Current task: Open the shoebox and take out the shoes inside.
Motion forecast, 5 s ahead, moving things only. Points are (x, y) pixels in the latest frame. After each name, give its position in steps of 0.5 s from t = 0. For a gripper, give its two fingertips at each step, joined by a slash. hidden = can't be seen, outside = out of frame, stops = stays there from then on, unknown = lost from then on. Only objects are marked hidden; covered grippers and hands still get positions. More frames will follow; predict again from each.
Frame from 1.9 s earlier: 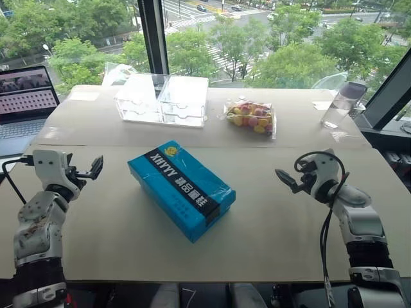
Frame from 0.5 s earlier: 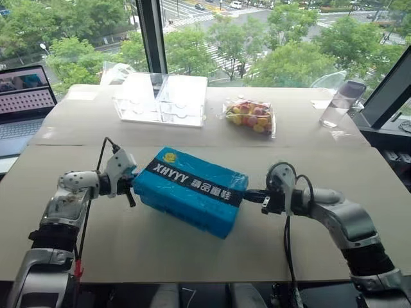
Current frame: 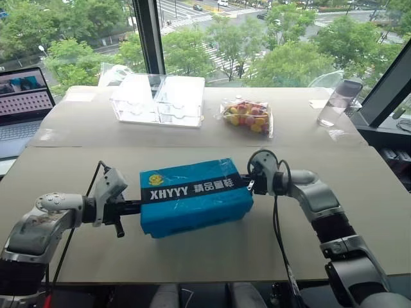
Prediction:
blue shoebox: (195, 198) (175, 199) (175, 199) (167, 190) stops
left gripper: (159, 204)/(159, 207) (136, 207)/(136, 210) (93, 158)/(101, 173) (73, 48)/(98, 72) (73, 56)/(98, 84) (77, 94)/(98, 123) (82, 132)/(98, 163) (79, 141)/(96, 171) (78, 144)/(95, 174) (77, 146)/(94, 176) (82, 145)/(99, 175)
right gripper: (229, 180)/(228, 182) (219, 192)/(218, 194) (244, 211)/(242, 214) (226, 187)/(224, 189) (213, 179)/(212, 182) (202, 176)/(200, 179) (190, 173)/(188, 177) (177, 169)/(175, 183) (176, 172)/(173, 191) (175, 174)/(171, 198) (178, 187)/(176, 196)

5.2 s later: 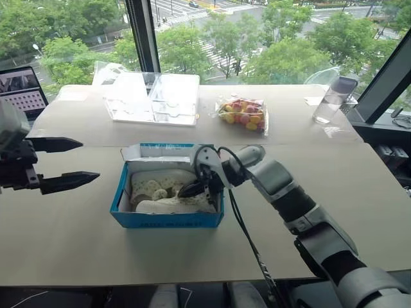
blue shoebox: (167, 187) (167, 187) (167, 187) (165, 187) (163, 186) (161, 184) (161, 183) (161, 184) (171, 178) stops
white patterned shoe: (177, 203) (176, 203) (175, 203) (173, 201) (171, 198) (169, 196) (168, 195) (167, 190) (171, 170) (202, 135) (318, 128)
white patterned shoe: (163, 185) (163, 185) (163, 185) (163, 184) (162, 182) (161, 180) (160, 180) (161, 180) (169, 176) stops
left gripper: (83, 144)/(100, 175) (85, 145)/(102, 174) (89, 146)/(106, 174) (90, 149)/(107, 177) (90, 150)/(107, 178) (91, 151)/(108, 179) (93, 150)/(110, 178) (94, 151)/(110, 180) (95, 156)/(111, 184) (98, 155)/(113, 184) (109, 150)/(121, 178)
right gripper: (179, 192)/(178, 196) (192, 176)/(192, 186) (191, 184)/(194, 205) (191, 187)/(192, 202) (191, 189)/(190, 199) (190, 191)/(189, 195) (188, 187)/(186, 192) (188, 182)/(186, 186) (190, 162)/(189, 166) (217, 134)/(216, 138) (317, 130)/(313, 137)

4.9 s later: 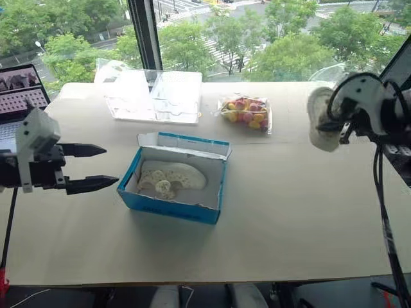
white patterned shoe: (325, 119) (292, 160) hidden hidden hidden (295, 160) (295, 160) (295, 160) (295, 160) (295, 160) (299, 162)
white patterned shoe: (169, 178) (165, 179) (165, 179) (165, 179) (165, 179) (163, 173) (162, 132) (214, 151) (265, 171) (274, 169) (277, 169)
left gripper: (107, 151)/(119, 179) (116, 148)/(127, 176) (106, 152)/(119, 180) (95, 156)/(109, 184) (92, 150)/(107, 179) (92, 143)/(106, 173) (98, 129)/(112, 160) (112, 114)/(123, 145) (127, 99)/(135, 130) (125, 101)/(134, 132) (55, 96)/(85, 106)
right gripper: (319, 124)/(316, 128) (311, 154)/(299, 173) (259, 148)/(250, 173) (190, 158)/(183, 184) (187, 162)/(182, 181) (187, 162)/(183, 171) (193, 131)/(191, 135) (238, 153)/(236, 156) (283, 175)/(281, 178) (312, 141)/(308, 144) (320, 131)/(296, 137)

